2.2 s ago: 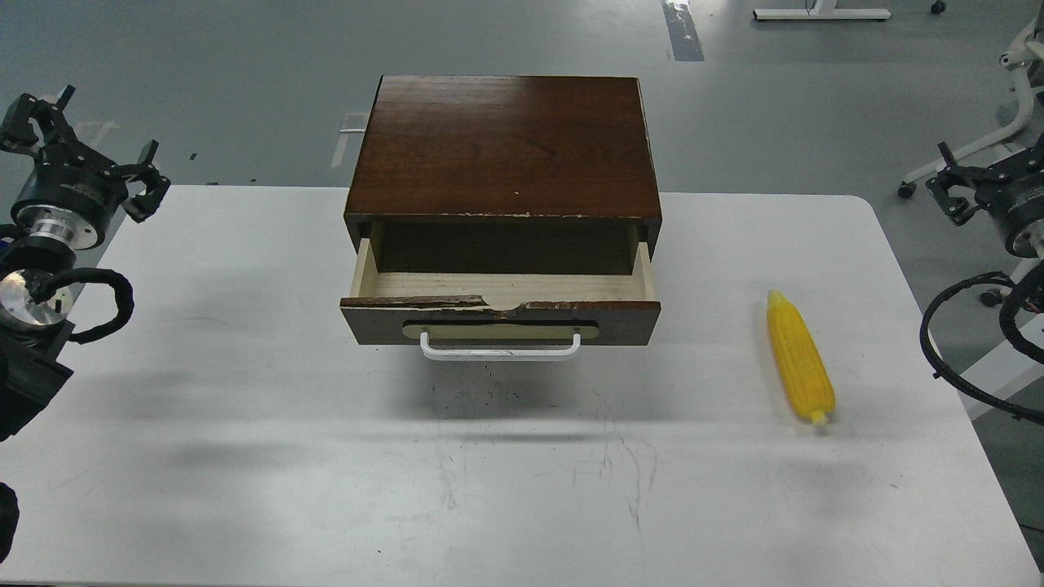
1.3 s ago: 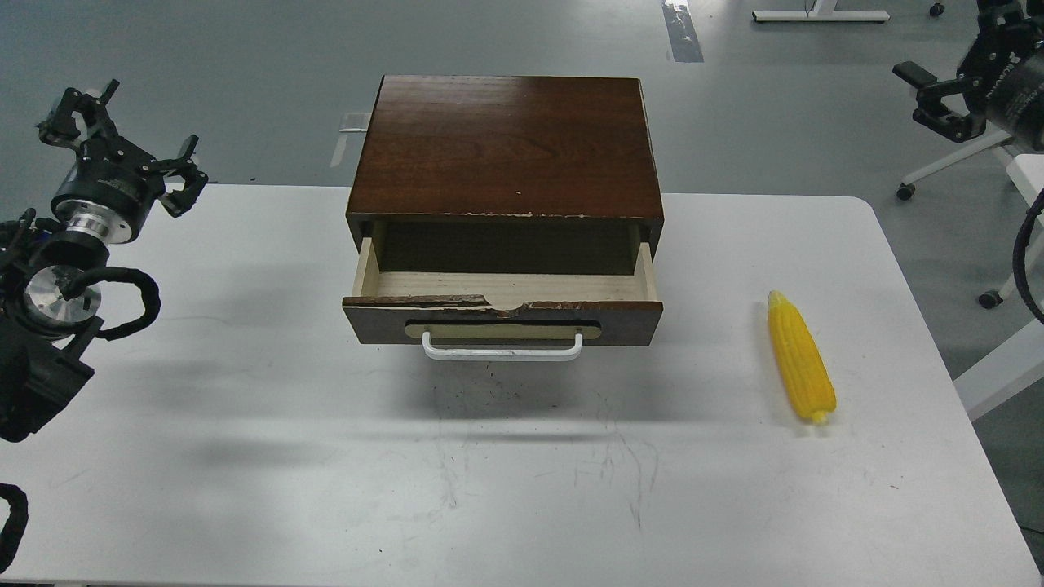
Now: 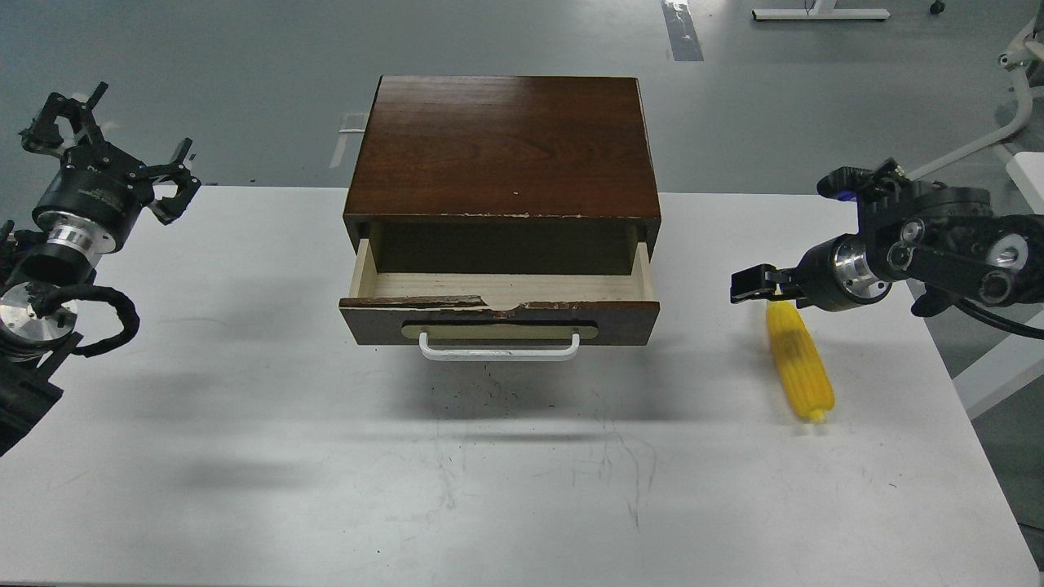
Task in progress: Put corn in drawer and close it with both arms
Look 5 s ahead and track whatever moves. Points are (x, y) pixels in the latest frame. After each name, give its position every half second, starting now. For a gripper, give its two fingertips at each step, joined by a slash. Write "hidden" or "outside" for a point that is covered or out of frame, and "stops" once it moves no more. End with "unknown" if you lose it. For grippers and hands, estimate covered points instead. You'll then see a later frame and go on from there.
yellow corn cob: (801, 357) (801, 357) (812, 327) (813, 212) (648, 127) (521, 169) (500, 223) (495, 259) (489, 276) stops
robot's left gripper: (93, 86)/(174, 135) (84, 86)/(167, 135) (77, 89)/(160, 138) (59, 84)/(144, 134) (63, 79)/(146, 130) (47, 76)/(132, 129) (10, 64)/(103, 115) outside/(88, 114) (2, 52)/(88, 105) outside outside
robot's right gripper: (736, 294)/(795, 301) (757, 324)/(814, 324) (784, 353)/(798, 353) (799, 216)/(806, 216) (639, 76)/(645, 73) (493, 188)/(496, 180) (492, 254)/(502, 204) (479, 272)/(497, 200) (469, 158)/(528, 112) outside outside/(895, 10)

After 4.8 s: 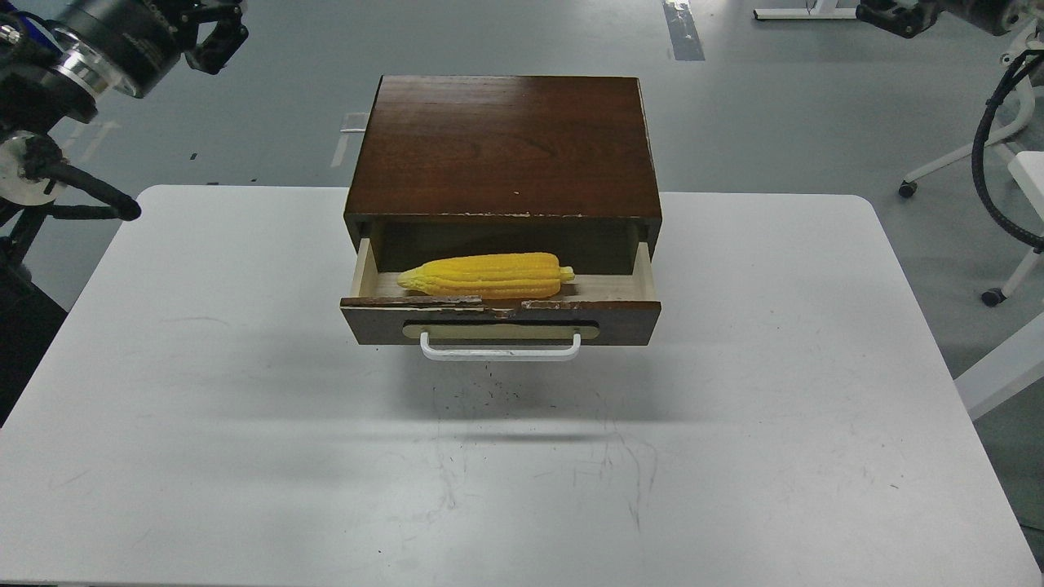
yellow corn cob: (489, 276) (489, 276) (489, 276) (489, 276) (489, 276) (487, 267) (486, 252) (486, 240) hidden hidden hidden
wooden drawer with white handle: (501, 297) (501, 297) (501, 297) (501, 297) (501, 297) (498, 287) (498, 273) (498, 260) (498, 247) (499, 238) (500, 234)
robot's left gripper: outside (555, 72)/(536, 84) (598, 290)/(598, 290) (557, 369)/(557, 369) (524, 375)/(524, 375) (490, 345)/(490, 345) (475, 324)/(475, 324) (470, 318)/(470, 318) (460, 306)/(460, 306) (465, 294)/(465, 294) (461, 286)/(461, 286)
robot's right gripper: outside outside/(919, 62) outside/(944, 70) outside/(966, 71) outside/(969, 72) outside/(974, 70) outside/(976, 66) outside/(985, 64) stops

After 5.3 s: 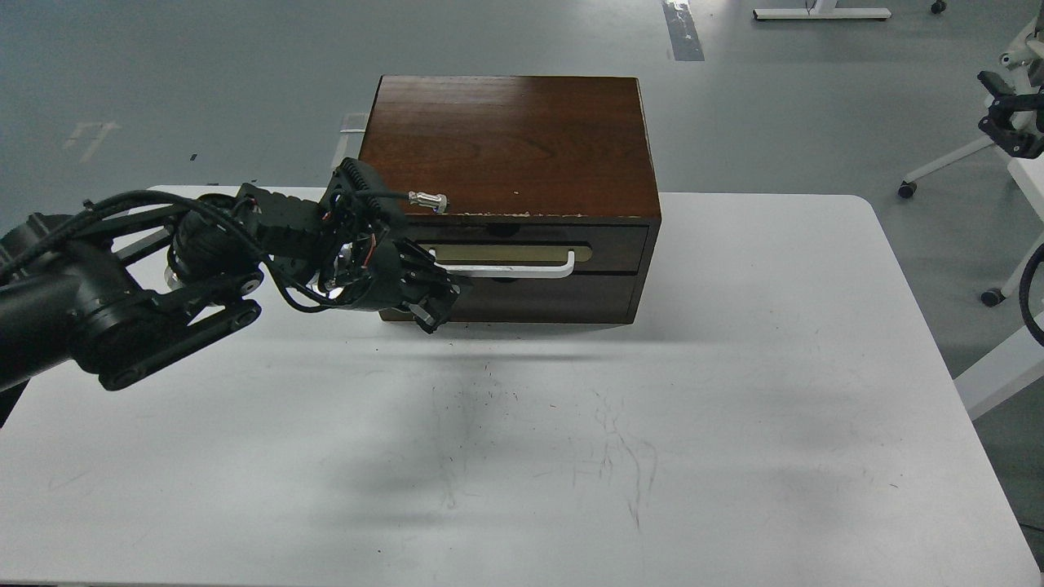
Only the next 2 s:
robot's left gripper: (459, 283)/(459, 283) (471, 297)/(471, 297) (493, 189)/(479, 191) outside (36, 16)/(118, 74)
robot's right gripper: outside/(990, 70) outside/(990, 70) outside/(992, 68) outside/(1040, 25) outside/(1026, 86)

